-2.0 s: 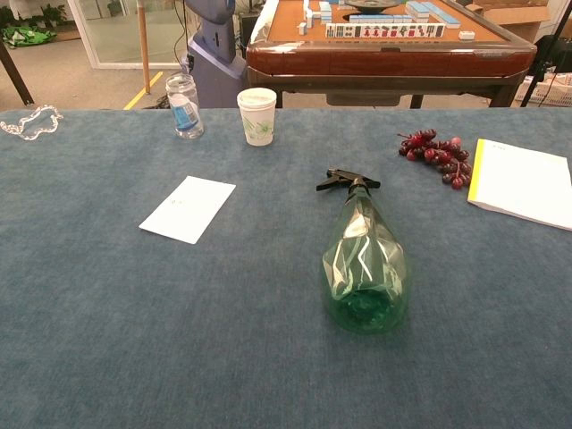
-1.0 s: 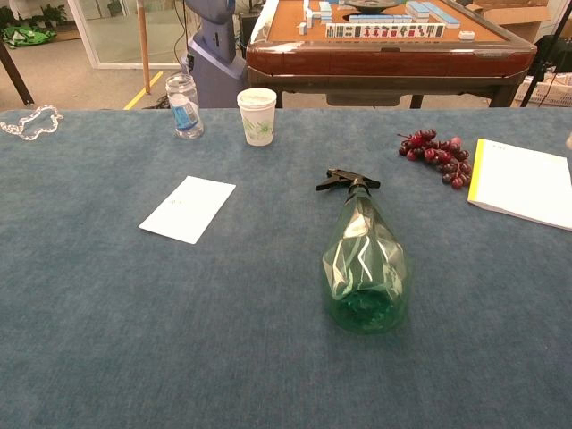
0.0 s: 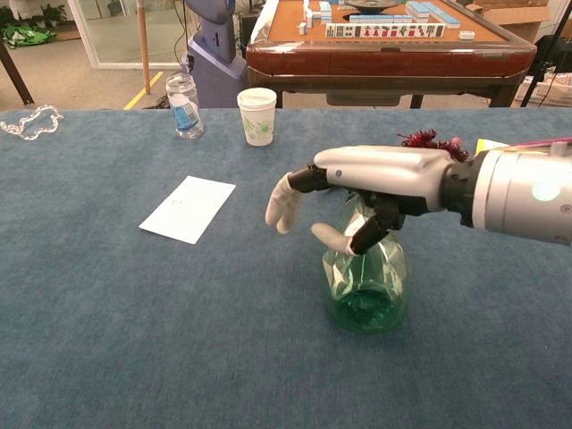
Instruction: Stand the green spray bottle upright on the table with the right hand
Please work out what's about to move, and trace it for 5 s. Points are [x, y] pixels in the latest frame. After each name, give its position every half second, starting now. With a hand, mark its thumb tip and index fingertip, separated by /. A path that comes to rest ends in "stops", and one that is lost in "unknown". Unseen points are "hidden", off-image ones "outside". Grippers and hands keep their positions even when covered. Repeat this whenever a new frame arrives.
green spray bottle: [365, 259] [381, 259] [436, 244] [426, 246] [428, 247] [425, 245] [407, 245] [395, 246] [393, 247] [390, 243] [378, 227]
five-fingered robot hand: [313, 228]/[282, 231] [347, 254]/[319, 266] [447, 225]/[427, 242] [469, 154]/[448, 170] [432, 144]/[418, 177] [389, 166]/[379, 192] [330, 185]/[323, 213] [315, 231]/[292, 220] [385, 244]/[318, 177] [447, 258]/[362, 175] [433, 240]/[363, 165]

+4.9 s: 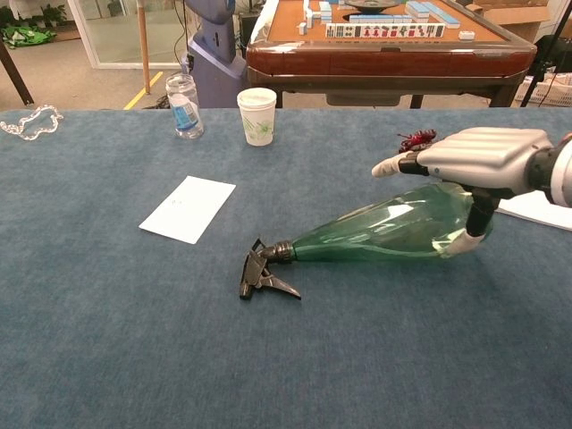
green spray bottle: [382, 232] [366, 212] [366, 216] [366, 216] [366, 216] [365, 204] [374, 164] [382, 143] [383, 139] [389, 142] [398, 142]
five-fingered robot hand: [444, 251]/[374, 173] [400, 211]/[335, 141] [342, 248]/[270, 180] [333, 251]/[291, 220] [329, 250]/[300, 226] [328, 229]/[304, 202] [339, 153]/[330, 112] [356, 118]/[357, 72] [372, 114]/[381, 64] [389, 116]/[404, 63] [401, 126]/[405, 58]

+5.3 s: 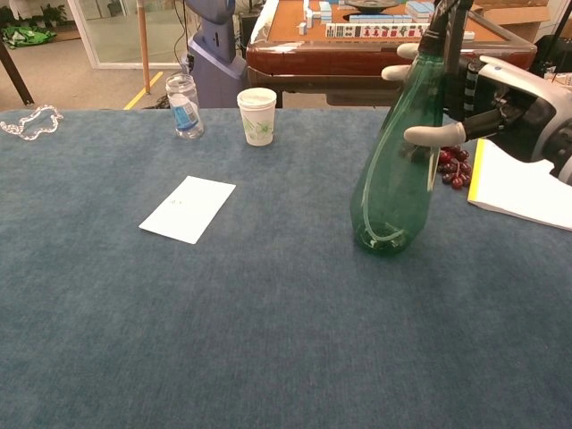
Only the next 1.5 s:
five-fingered robot hand: [405, 135]/[398, 51] [446, 142]/[439, 47] [490, 156]/[475, 51] outside

